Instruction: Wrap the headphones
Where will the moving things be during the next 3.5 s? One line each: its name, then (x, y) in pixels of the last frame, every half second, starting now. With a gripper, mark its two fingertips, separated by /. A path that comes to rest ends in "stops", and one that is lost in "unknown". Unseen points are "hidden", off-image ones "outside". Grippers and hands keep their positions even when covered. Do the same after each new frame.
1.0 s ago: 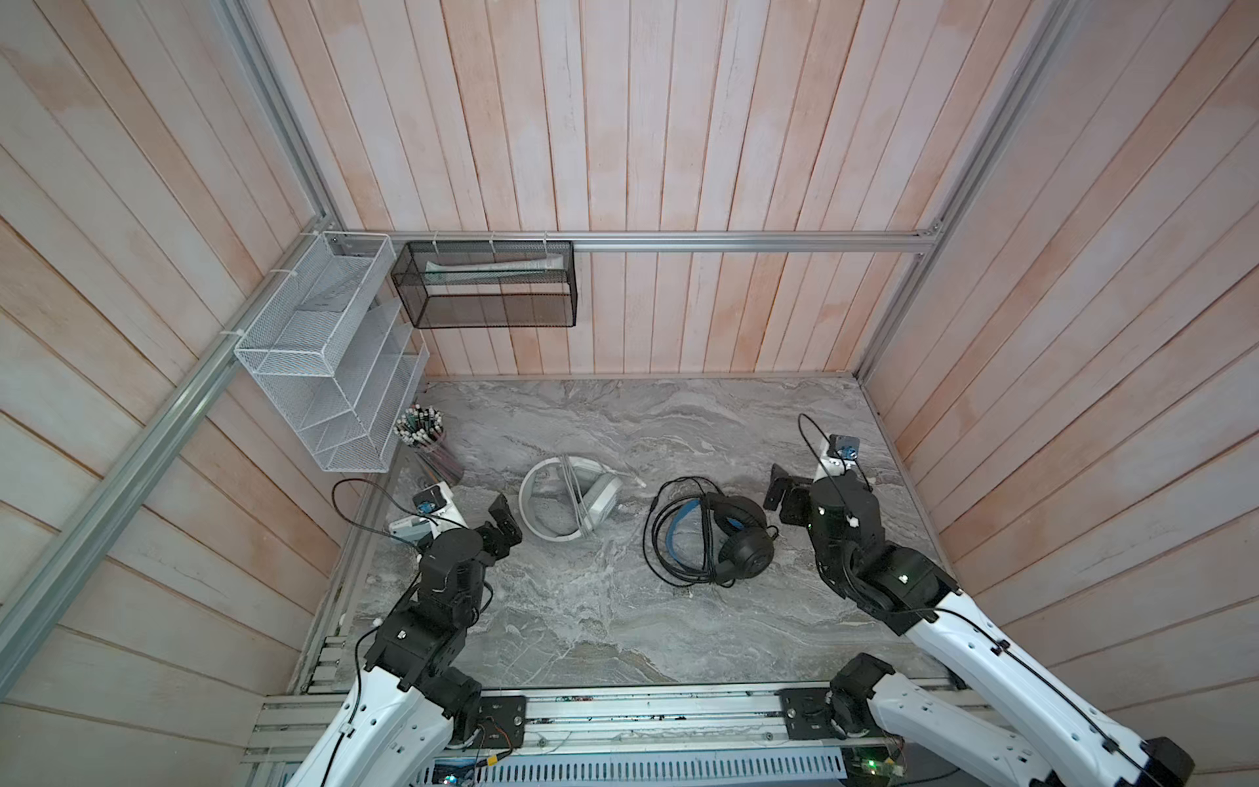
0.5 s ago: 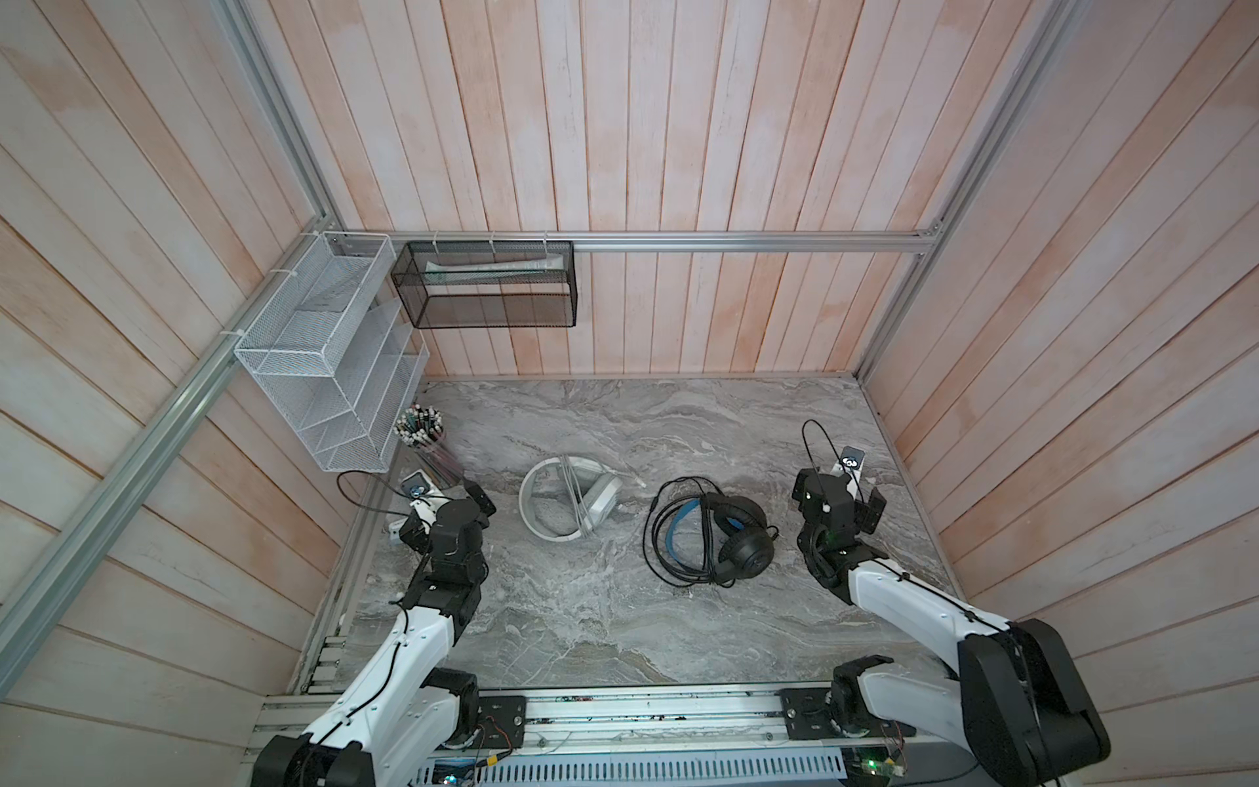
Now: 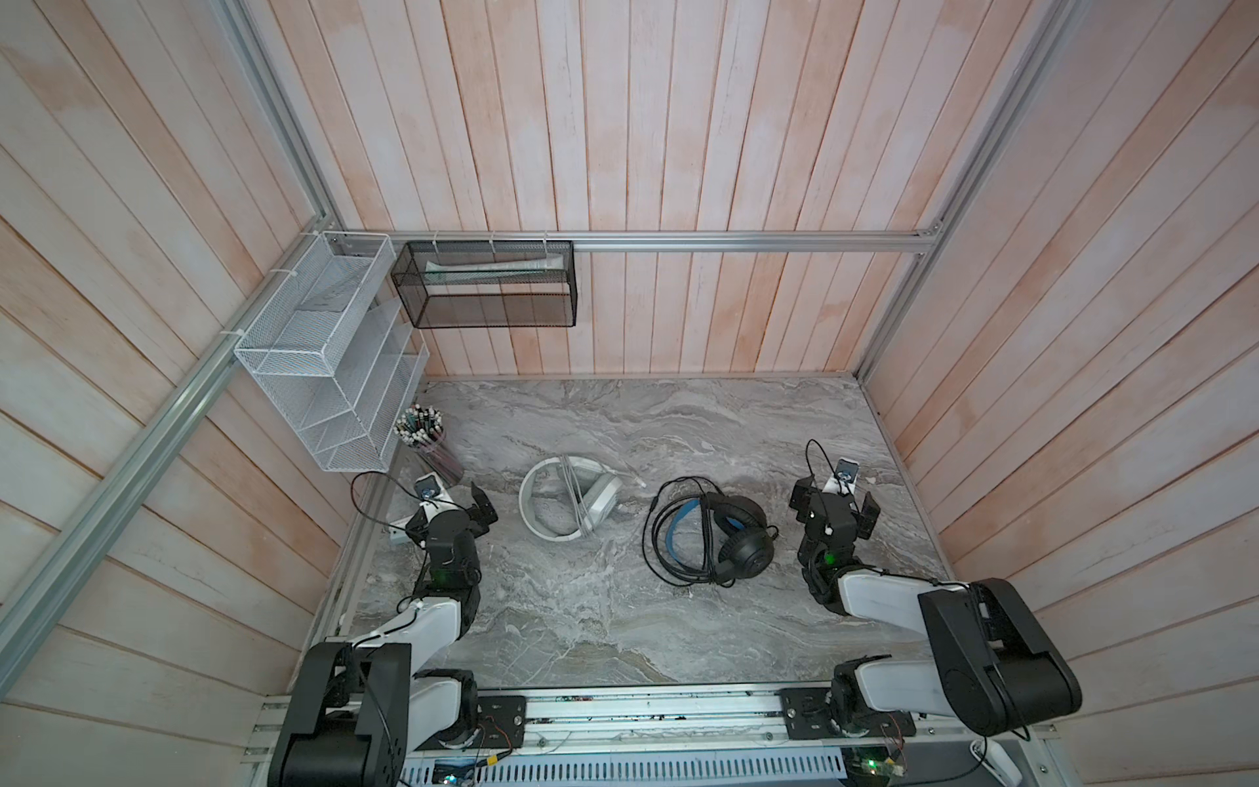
robot's left gripper: (425, 507)/(473, 486) (439, 491)/(487, 477) (442, 484)/(490, 473) stops

